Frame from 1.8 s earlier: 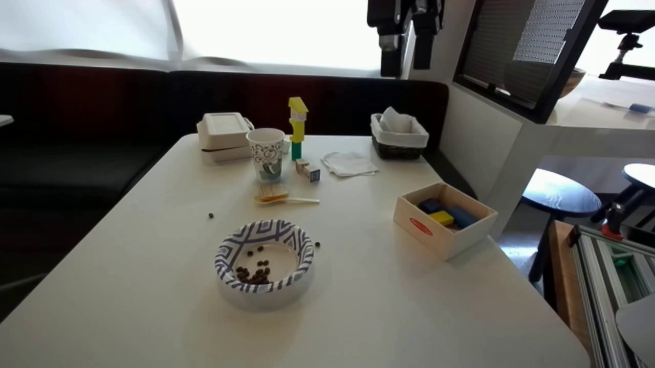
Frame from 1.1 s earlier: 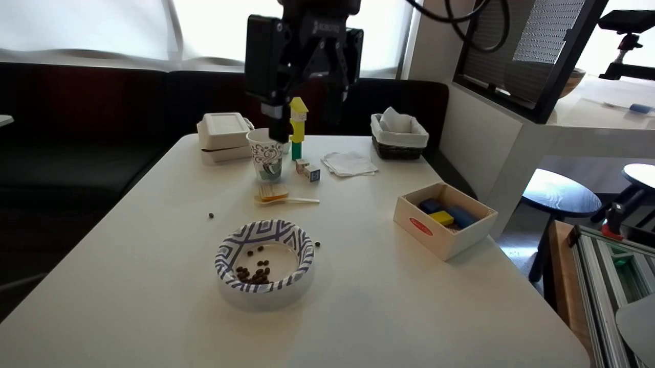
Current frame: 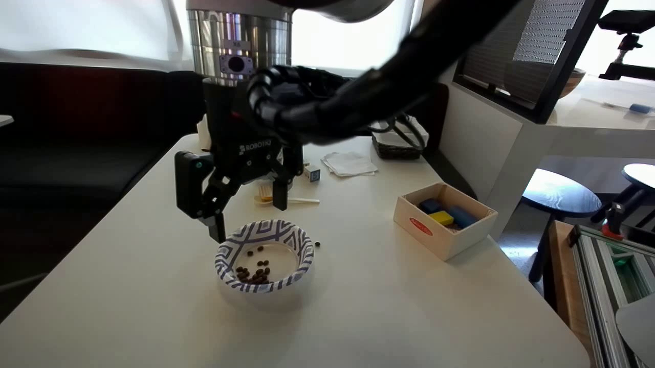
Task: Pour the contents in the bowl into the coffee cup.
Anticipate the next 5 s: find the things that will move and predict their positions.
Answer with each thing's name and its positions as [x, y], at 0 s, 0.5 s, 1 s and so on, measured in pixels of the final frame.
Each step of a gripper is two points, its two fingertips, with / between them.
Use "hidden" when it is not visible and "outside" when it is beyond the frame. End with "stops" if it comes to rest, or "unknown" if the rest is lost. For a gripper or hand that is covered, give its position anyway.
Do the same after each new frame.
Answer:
blue patterned paper bowl: [264, 259] [264, 259] [264, 259] [264, 259] [264, 259] [261, 256] [267, 245] [279, 223] [293, 197] [295, 181] [278, 150]
dark coffee beans: [255, 272] [255, 272] [255, 272] [255, 272] [255, 272] [253, 270] [256, 257] [268, 233] [283, 206] [288, 197] hidden
gripper: [278, 209]/[221, 237] [253, 227]/[193, 264] [246, 244]/[188, 281] [242, 252]/[186, 287] [243, 260]/[195, 290] [234, 272]/[218, 282] [234, 266]/[231, 268] [256, 233]/[252, 235] [267, 210]/[264, 212] [268, 203]/[265, 205] [246, 158]/[243, 160]

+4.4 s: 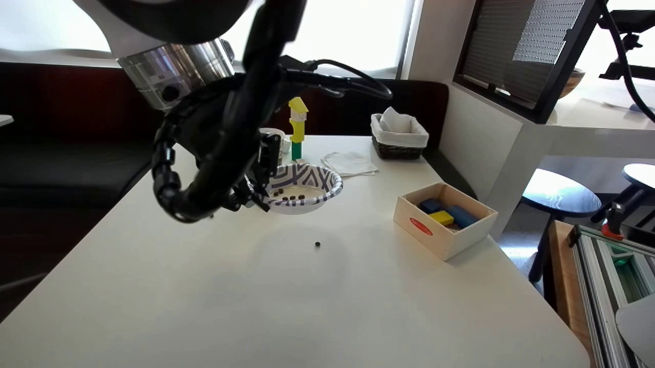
blue patterned paper bowl: [298, 188] [284, 155] [251, 129] [237, 118] [234, 116] [232, 101] [234, 96] [230, 94] [226, 94] [228, 89] [237, 93]
gripper: [267, 208]/[264, 211] [253, 165]/[251, 167] [213, 128]/[210, 128] [197, 109]/[193, 109] [195, 109]/[191, 109] [195, 95]/[191, 95] [200, 87]/[197, 87] [198, 85]/[194, 84] [194, 82]/[190, 81] [195, 78]/[192, 78] [207, 77]/[203, 76]

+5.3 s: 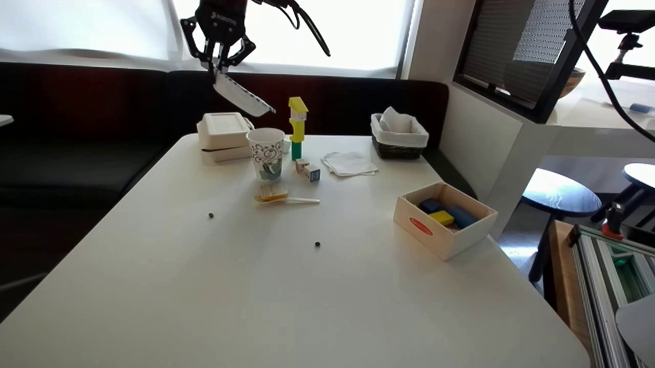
gripper: [215, 85]/[212, 85] [219, 94]/[216, 93] [214, 94]/[211, 93] [214, 93]/[211, 92] [220, 90]/[217, 88] [220, 87]/[217, 85] [220, 90]/[217, 89] [220, 88]/[217, 86] [219, 86]/[216, 85] [225, 85]/[223, 83] [230, 82]/[228, 80]

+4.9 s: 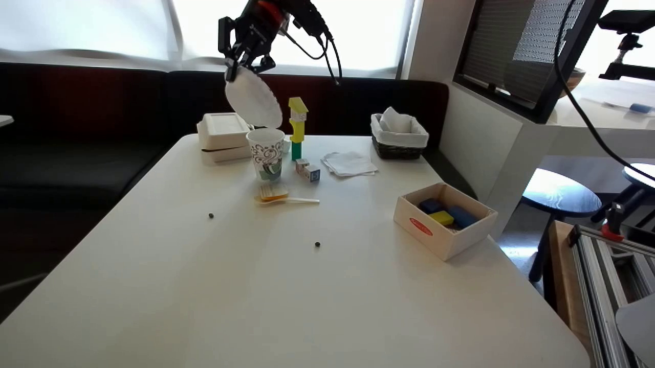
gripper: [230, 83]/[228, 81] [230, 81]/[228, 79] [230, 82]/[228, 79] [230, 83]/[228, 80] [229, 80]/[227, 78] [228, 79]/[226, 76] [228, 79]/[226, 76] [229, 79]/[227, 76] [234, 77]/[232, 75] [235, 73]/[234, 71] [240, 76]/[239, 74]

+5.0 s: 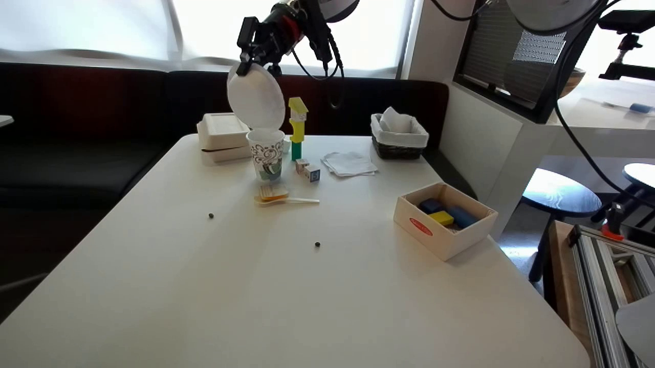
blue patterned paper bowl: [256, 97] [258, 98] [258, 99] [259, 99] [260, 98] [260, 98] [261, 94] [262, 89] [263, 85] [261, 83] [261, 78]
gripper: [240, 76]/[239, 74] [243, 78]/[242, 75] [245, 78]/[243, 76] [246, 78]/[245, 75] [248, 75]/[247, 72] [249, 75]/[248, 72] [251, 74]/[250, 71] [256, 64]/[255, 61] [259, 55]/[259, 52] [258, 53]/[258, 50] [258, 45]/[258, 42]

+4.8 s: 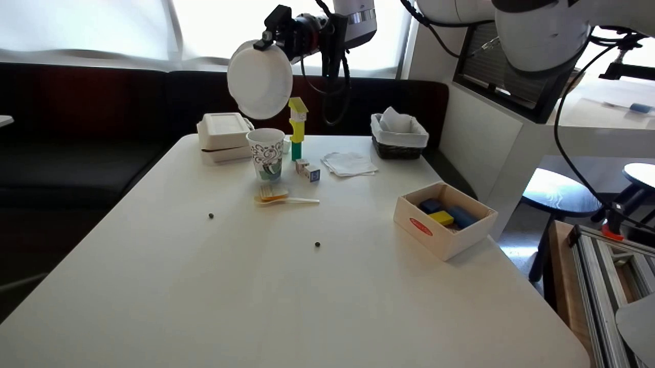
blue patterned paper bowl: [260, 80] [262, 76] [256, 68] [220, 49] [166, 61] [148, 101] [164, 115] [180, 129] [190, 142] [187, 151] [180, 159]
gripper: [256, 49]/[256, 46] [262, 41]/[262, 38] [259, 38]/[259, 35] [213, 12]/[212, 8] [126, 28]/[123, 24] [121, 95]/[118, 94] [125, 100]/[122, 98] [151, 129]/[148, 129] [166, 143]/[164, 145] [165, 166]/[163, 168] [160, 168]/[159, 170]

